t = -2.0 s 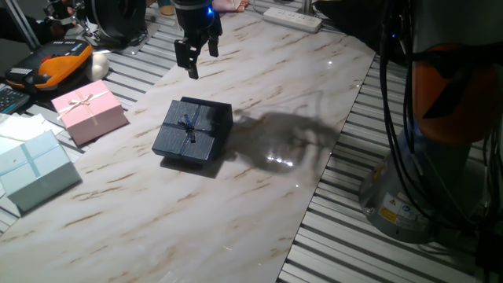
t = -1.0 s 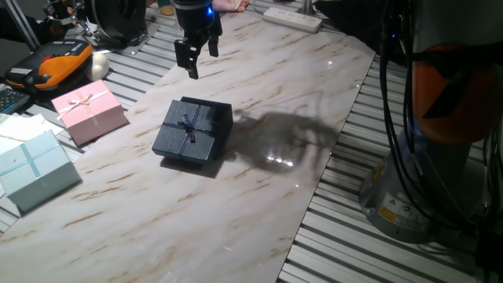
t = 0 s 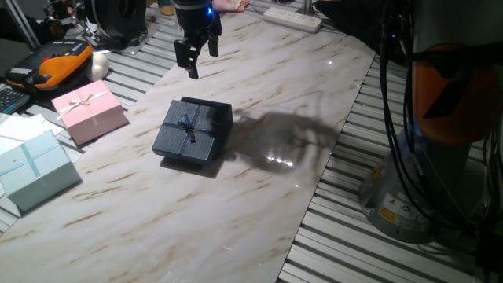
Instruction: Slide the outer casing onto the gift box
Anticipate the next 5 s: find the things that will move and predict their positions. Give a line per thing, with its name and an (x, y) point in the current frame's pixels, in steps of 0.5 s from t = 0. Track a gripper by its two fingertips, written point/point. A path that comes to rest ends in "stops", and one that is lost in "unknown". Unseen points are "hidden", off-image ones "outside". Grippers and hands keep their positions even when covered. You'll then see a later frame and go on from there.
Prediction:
gripper: (194, 76)/(213, 56) (197, 76)/(212, 62) (202, 74)/(209, 67) (206, 71)/(206, 71) (206, 71)/(206, 71) (206, 71)/(206, 71) (206, 71)/(206, 71) (205, 71)/(205, 71) (205, 71)/(205, 71) (203, 74)/(203, 74) (195, 94)/(195, 94)

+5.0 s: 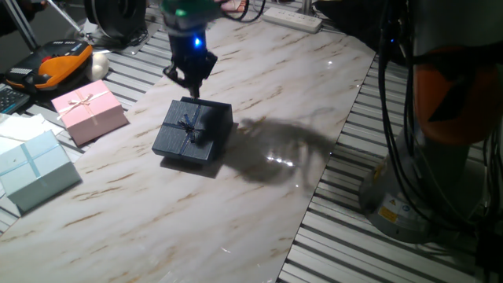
gripper: (195, 94)/(195, 94) (190, 109)/(190, 109) (190, 122)/(190, 122) (192, 124)/(192, 124) (194, 120)/(194, 120) (194, 120)/(194, 120) (192, 122)/(192, 122) (184, 142)/(184, 142) (180, 158)/(180, 158) stops

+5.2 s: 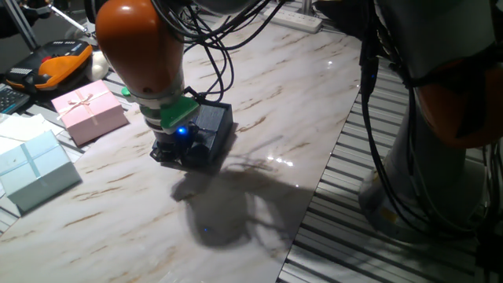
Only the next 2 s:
dark blue gift box lid with bow: (189, 130) (193, 125) (196, 120) stops
gripper: (181, 160)/(181, 160) (182, 153)/(182, 153) (184, 147)/(184, 147) (184, 141)/(184, 141) (181, 130)/(181, 130)

